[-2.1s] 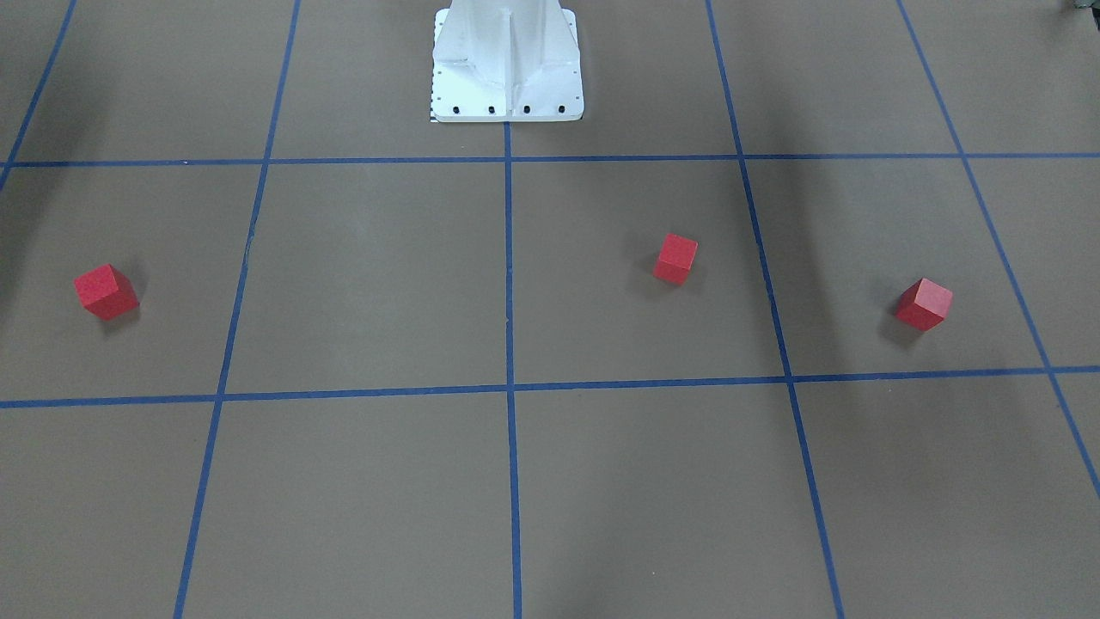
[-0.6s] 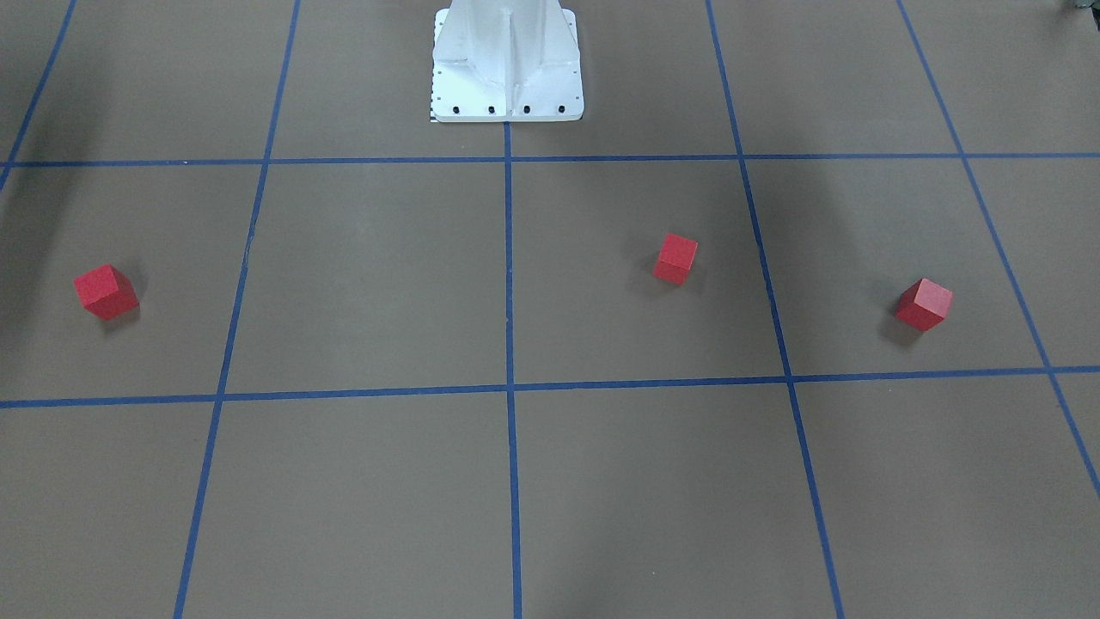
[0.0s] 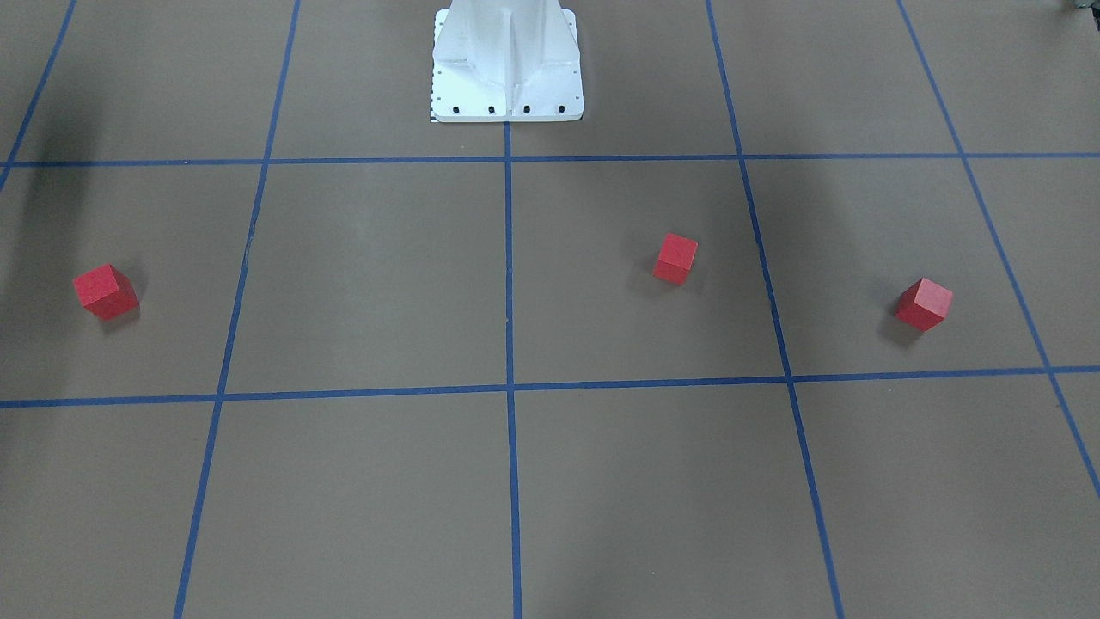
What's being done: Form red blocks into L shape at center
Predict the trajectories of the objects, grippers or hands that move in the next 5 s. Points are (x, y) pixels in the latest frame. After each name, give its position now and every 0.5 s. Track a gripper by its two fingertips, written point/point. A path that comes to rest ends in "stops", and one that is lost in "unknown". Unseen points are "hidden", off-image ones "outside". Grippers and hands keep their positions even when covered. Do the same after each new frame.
red cube: (107, 292) (107, 292) (107, 292) (111, 295) (122, 299) (132, 304) (229, 299) (376, 288) (421, 275) (460, 262) (499, 250)
robot's right gripper: outside (60, 258)/outside (122, 263)/(56, 284) (139, 282)/(76, 306) (132, 287)/(83, 305) (146, 291)/(111, 306) (240, 306)/(204, 319) (399, 291)/(363, 295) (502, 262)/(468, 263) (524, 252)/(492, 252) (525, 252)/(492, 252)

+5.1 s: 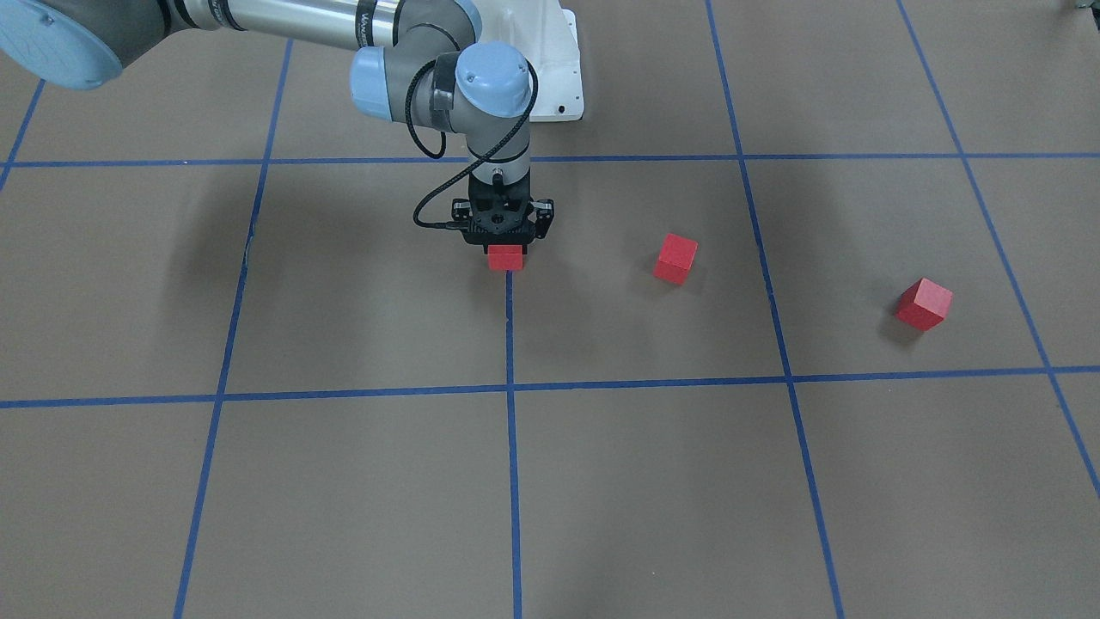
red cube: (676, 260) (676, 260) (676, 260) (676, 260) (676, 260) (676, 260) (676, 260) (663, 255) (646, 249) (596, 257) (539, 268)
robot's left gripper: outside outside outside/(1047, 258) (900, 306)/(836, 270) (768, 291)/(710, 263) (718, 274)/(663, 252) (712, 267)/(658, 248) (700, 264)/(656, 248) (671, 255)/(639, 244) (606, 244)/(572, 236) (532, 268)/(495, 264)
robot's right gripper: (525, 252)/(491, 252) (541, 246)/(484, 246) (473, 256)/(407, 260) (283, 290)/(206, 307) (41, 286)/outside outside outside outside outside stops

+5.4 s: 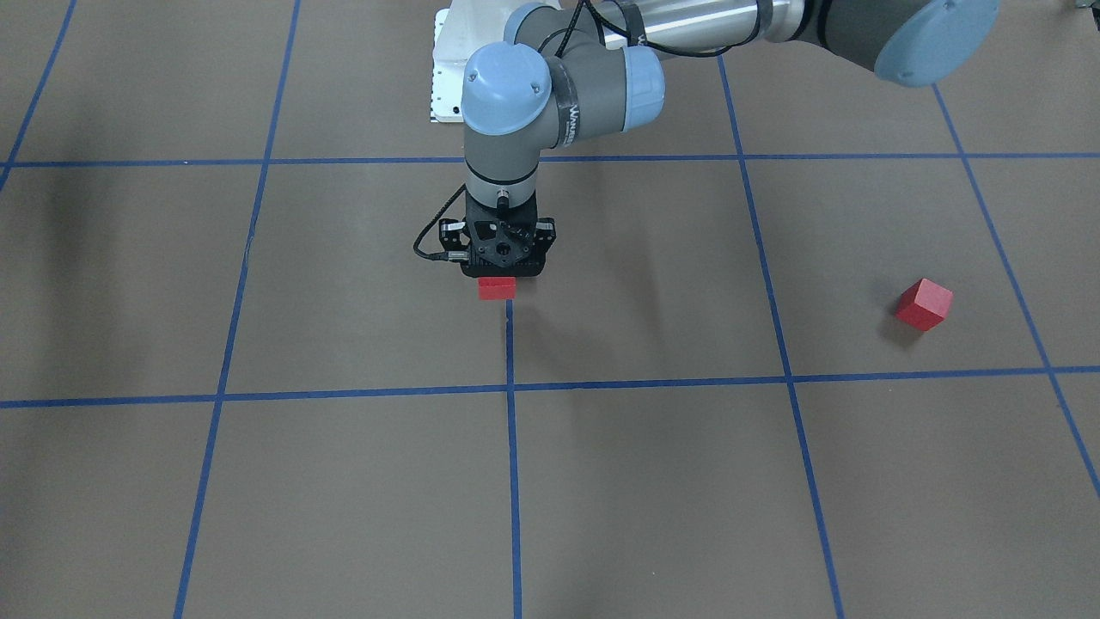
robot's left gripper: (515, 273)/(479, 273) (511, 267)/(476, 268) (514, 267)/(479, 268) (516, 270)/(481, 270) (518, 271)/(484, 271) (522, 273)/(488, 273) (523, 272)/(487, 273) (524, 271)/(485, 272) (528, 270)/(481, 271) (546, 278)/(484, 277) (655, 283)/(594, 271)

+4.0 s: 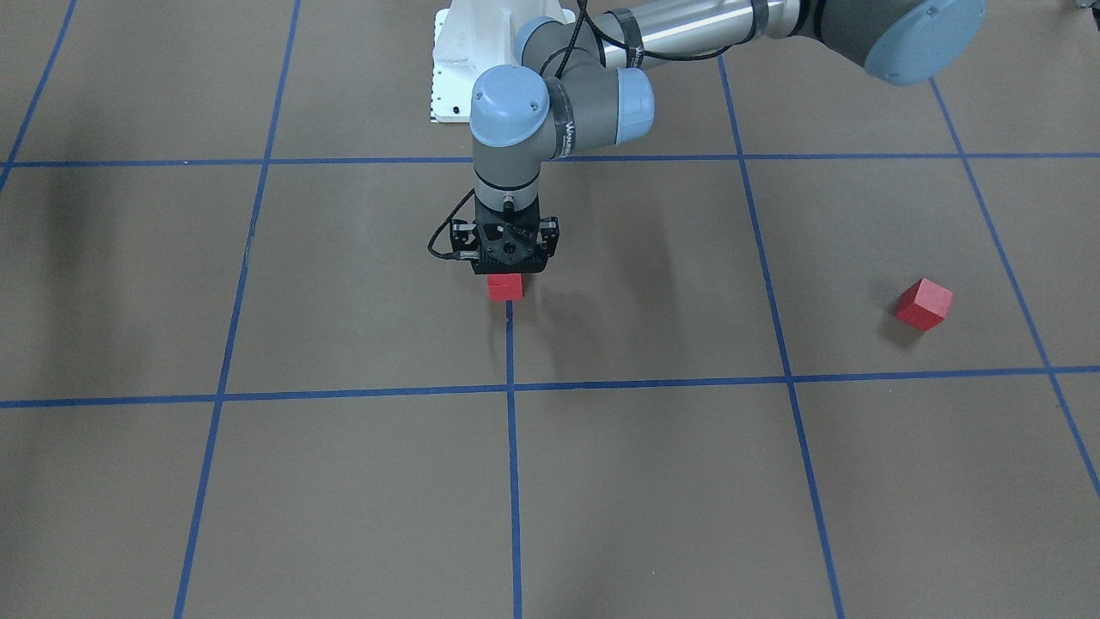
red cube: (923, 304) (923, 304) (923, 304) (923, 304) (923, 304) (923, 304) (923, 304) (923, 305) (921, 305) (918, 306) (881, 317)
robot's left gripper: (527, 270)/(482, 271) (543, 278)/(482, 277) (640, 283)/(580, 271) (821, 293)/(760, 272) (953, 297)/(892, 270) (980, 314)/(921, 287) (976, 314)/(918, 290) (973, 318)/(915, 296) (957, 319)/(901, 296) (942, 318)/(897, 299) (918, 322)/(885, 305)

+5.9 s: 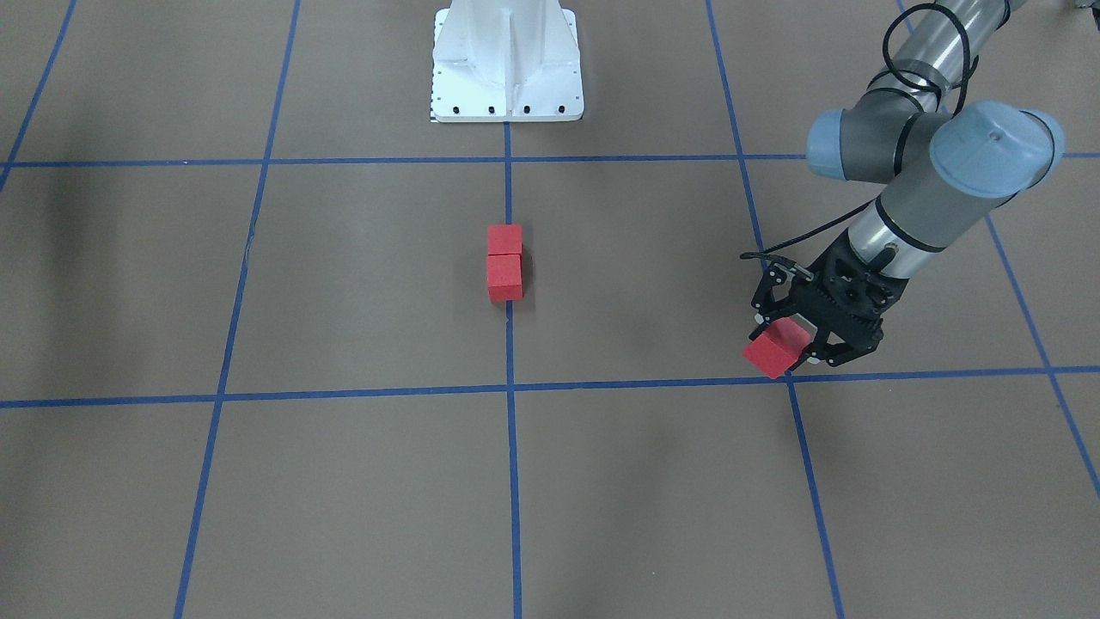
red cube: (779, 347) (740, 339) (702, 331) (666, 296) (650, 282) (648, 282) (610, 266) (581, 259) (565, 261) (557, 261) (551, 261)
robot's left gripper: (790, 364)/(756, 338) (752, 361)/(720, 333) (717, 351)/(687, 322) (677, 316)/(652, 287) (655, 291)/(635, 259) (658, 299)/(641, 267) (606, 283)/(596, 251) (575, 277)/(569, 247) (559, 279)/(555, 250) (552, 274)/(549, 246) (543, 277)/(541, 249)

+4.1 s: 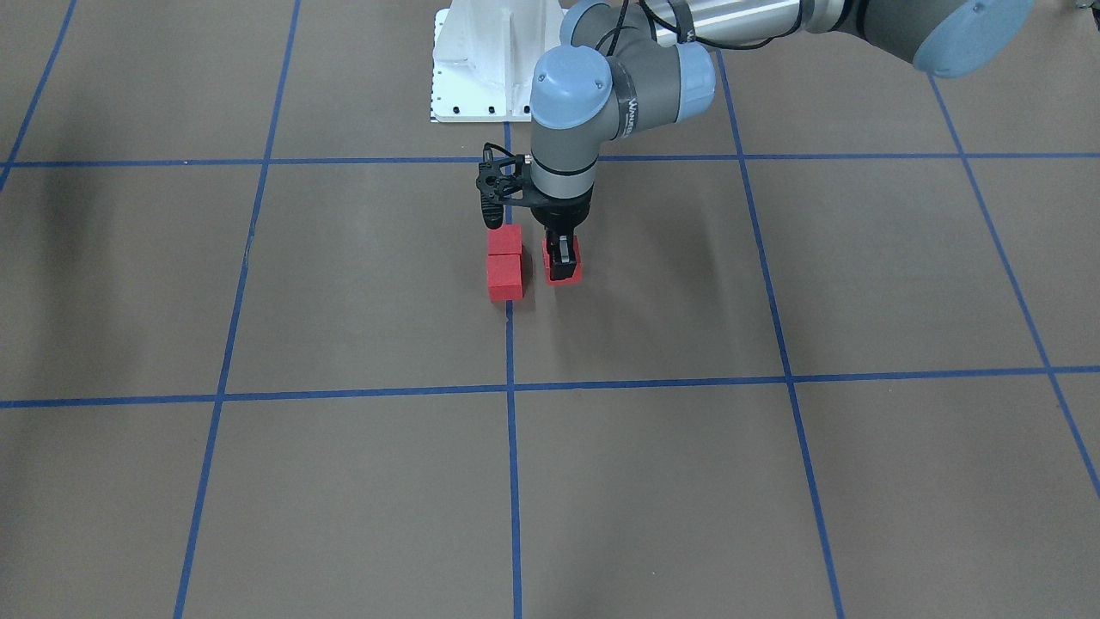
red cube: (562, 261) (556, 261) (550, 262) (562, 275) (559, 272) (554, 270) (548, 271) (542, 272) (541, 275) stops
robot's left gripper: (557, 278)/(554, 250) (551, 274)/(548, 246) (545, 280)/(542, 251) (558, 295)/(555, 266) (556, 291)/(553, 261) (549, 289)/(546, 259) (545, 288)/(542, 258) (536, 290)/(533, 260) (534, 294)/(530, 264) (534, 295)/(531, 263) (536, 301)/(530, 252)

